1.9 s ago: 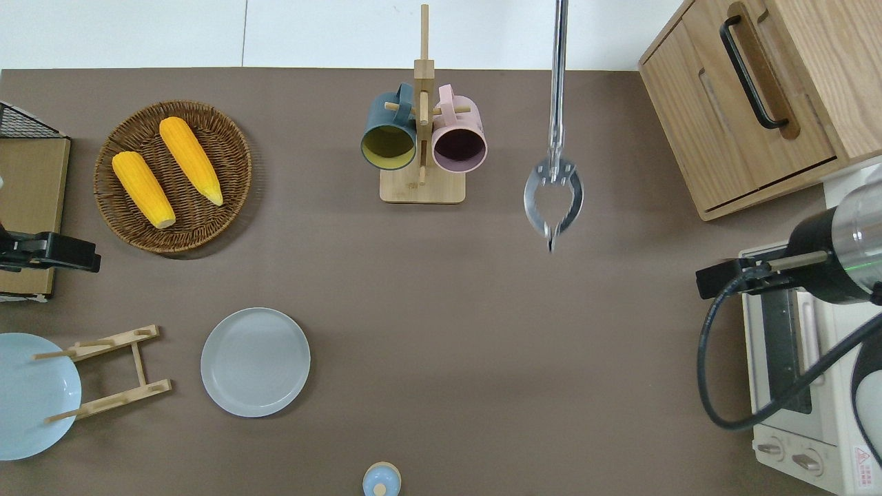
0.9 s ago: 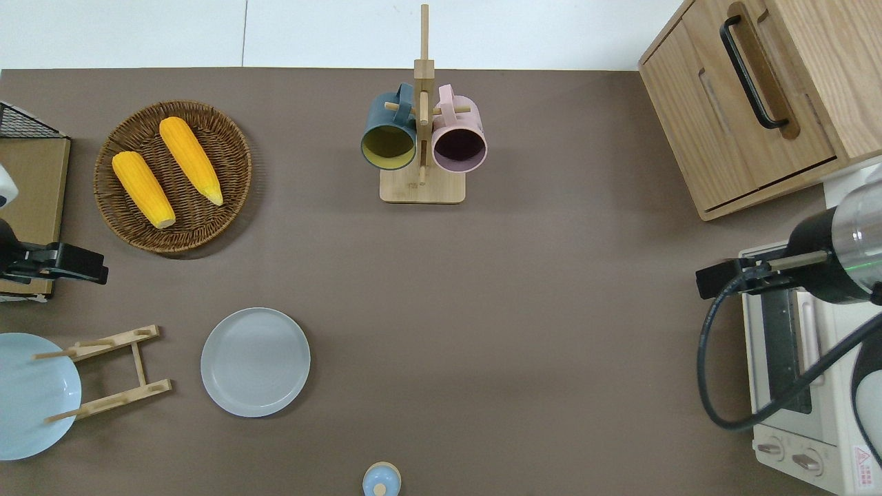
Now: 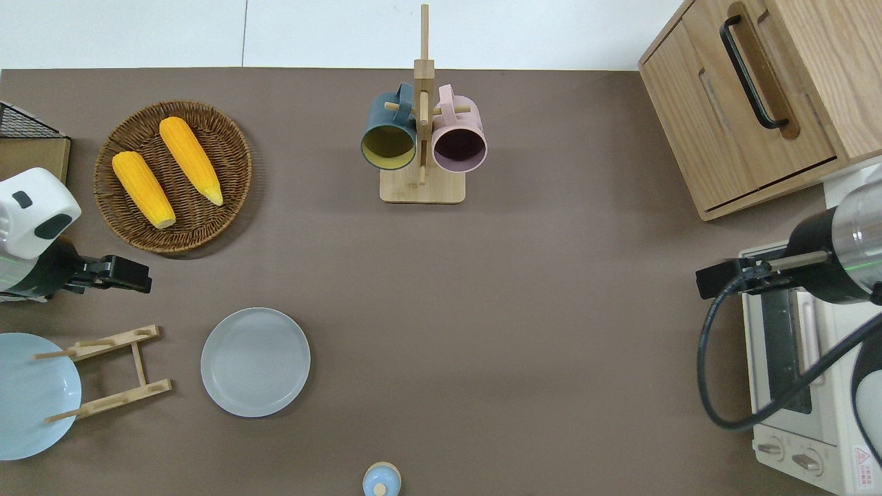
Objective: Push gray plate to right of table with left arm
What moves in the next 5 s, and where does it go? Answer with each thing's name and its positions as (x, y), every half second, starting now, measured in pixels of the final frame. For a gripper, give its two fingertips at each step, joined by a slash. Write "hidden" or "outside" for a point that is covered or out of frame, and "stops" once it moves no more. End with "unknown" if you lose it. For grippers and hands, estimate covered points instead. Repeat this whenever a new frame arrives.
gray plate: (256, 362) (256, 362) (256, 362) (256, 362) (256, 362) (256, 362) (256, 362) (258, 360) (259, 356) (267, 352) (297, 350)
robot's left gripper: (145, 287)/(83, 288) (184, 316)/(128, 318) (199, 356)/(145, 358) (209, 370)/(156, 371) (212, 367)/(160, 367) (217, 357)/(167, 358) (220, 353)/(177, 353) (215, 352)/(191, 352) (209, 351)/(206, 351) (220, 351)/(219, 351) (249, 352)/(247, 352)

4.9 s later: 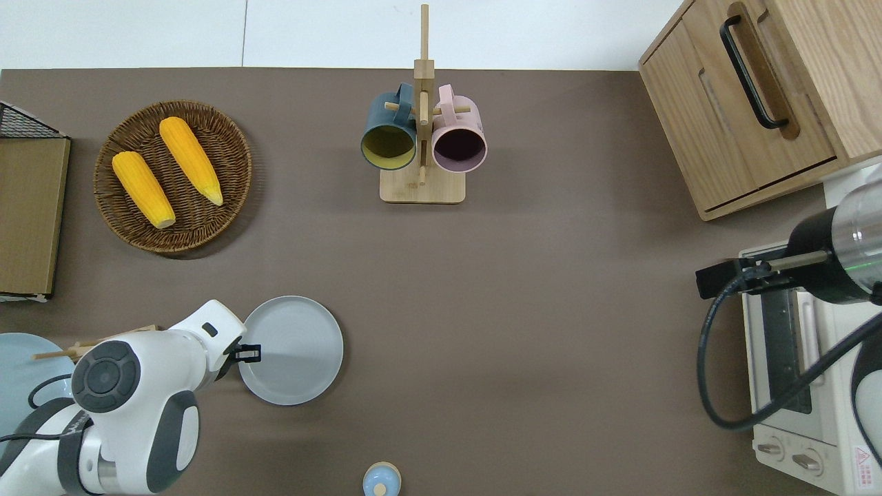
gray plate: (289, 350) (319, 350) (347, 353) (378, 355) (410, 358) (445, 358) (480, 358) (513, 359) (544, 362) (569, 367) (571, 368)
robot's left gripper: (241, 351)/(239, 351) (268, 354)/(267, 354) (297, 359)/(296, 359) (328, 363)/(327, 363) (362, 367)/(360, 367) (396, 371)/(395, 372) (433, 371)/(431, 372) (466, 373)/(465, 374) (496, 378)/(495, 378) (523, 385)/(521, 385) (535, 381)/(510, 390)

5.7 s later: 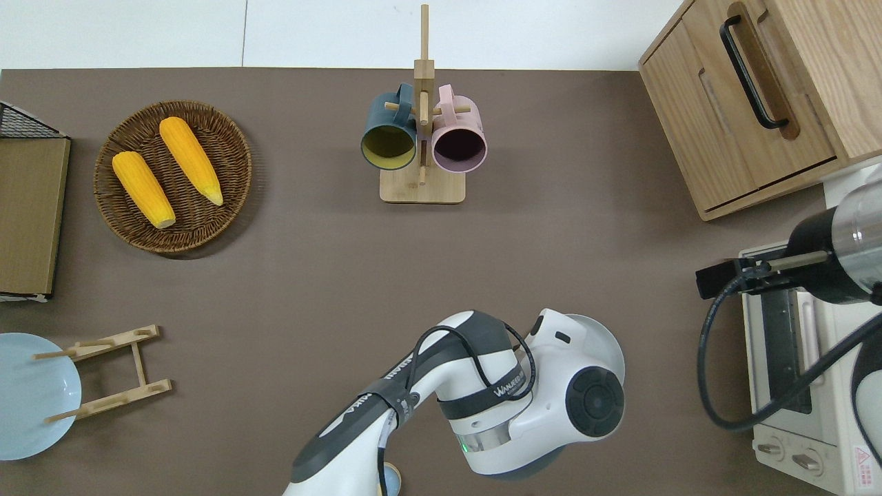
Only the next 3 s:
robot's left gripper: (525, 355)/(480, 372) (482, 293)/(431, 309) (388, 249)/(328, 261) (244, 229)/(172, 240) (179, 232)/(103, 243) (140, 246)/(65, 246) (115, 279)/(36, 281)

